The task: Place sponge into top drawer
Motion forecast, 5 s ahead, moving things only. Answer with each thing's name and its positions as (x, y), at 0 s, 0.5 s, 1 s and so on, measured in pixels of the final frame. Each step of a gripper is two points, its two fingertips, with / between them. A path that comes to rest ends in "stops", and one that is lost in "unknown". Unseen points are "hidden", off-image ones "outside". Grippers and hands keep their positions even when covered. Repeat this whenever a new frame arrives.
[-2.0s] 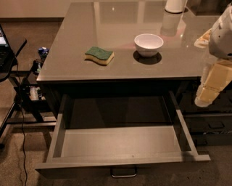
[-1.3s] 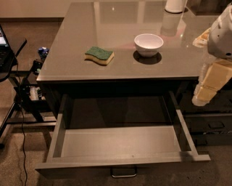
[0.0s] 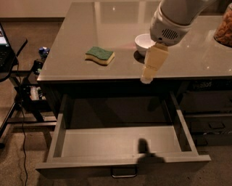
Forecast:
robot gripper: (146, 81)/(153, 37) (128, 75)/(138, 36) (118, 71)/(129, 35) (111, 69)/(124, 34) (103, 64)/(116, 34) (95, 60)/(109, 34) (92, 60)/(107, 35) (92, 61)/(107, 37) (94, 63)/(108, 40) (95, 65)/(109, 43) (97, 65)/(108, 45)

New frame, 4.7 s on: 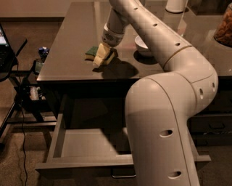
green and yellow sponge: (100, 56) (100, 55) (100, 54) (100, 53) (100, 53) (100, 54) (100, 58) (101, 61) (107, 67) (110, 74) (112, 81)
robot gripper: (96, 66)/(109, 44) (97, 64)/(108, 46) (98, 62)/(106, 48) (100, 61)/(105, 50) (100, 60)/(105, 51) (100, 62)/(105, 52) (100, 65)/(106, 55) (102, 69)/(108, 58) (107, 75)/(113, 64) (110, 83)/(116, 72) (112, 90)/(118, 78)

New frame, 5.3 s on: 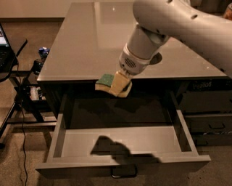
green and yellow sponge: (113, 85) (112, 95) (111, 104) (111, 110) (111, 124) (111, 133) (111, 136) (109, 136) (109, 137) stops
robot gripper: (113, 94)/(120, 83) (111, 104)/(118, 93) (110, 114)/(117, 102) (110, 120)/(117, 108) (110, 133)/(117, 122) (110, 141)/(117, 132) (108, 143)/(116, 134) (107, 144)/(114, 135) (107, 144)/(114, 136) stops

